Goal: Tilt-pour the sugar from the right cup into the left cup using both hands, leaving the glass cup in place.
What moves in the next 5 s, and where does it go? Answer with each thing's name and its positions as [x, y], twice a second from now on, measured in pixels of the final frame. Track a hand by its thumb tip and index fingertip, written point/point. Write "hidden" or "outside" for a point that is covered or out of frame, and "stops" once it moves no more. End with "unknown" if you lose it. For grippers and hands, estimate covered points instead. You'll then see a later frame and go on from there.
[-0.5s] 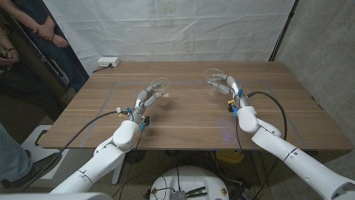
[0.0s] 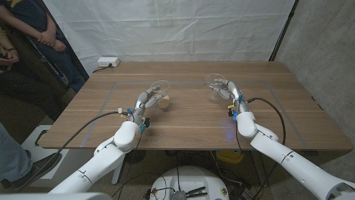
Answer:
empty clear plastic cup: [215, 87] [215, 90] [216, 93] stops
left robot hand: [167, 94]/[159, 87] [168, 95]/[160, 88] [168, 95]/[160, 88] [169, 96]/[160, 90] [169, 98]/[160, 91] [168, 99]/[160, 92] [168, 101]/[160, 93] [168, 101]/[159, 95] [168, 102]/[159, 95] [167, 101]/[156, 94] [164, 99]/[153, 92]
right robot hand: [210, 87]/[215, 80] [211, 89]/[216, 83] [211, 92]/[216, 86] [212, 95]/[217, 88] [212, 97]/[218, 89] [212, 98]/[218, 91] [212, 99]/[218, 92] [211, 101]/[218, 93] [212, 101]/[220, 92] [212, 100]/[222, 91] [213, 95]/[223, 86]

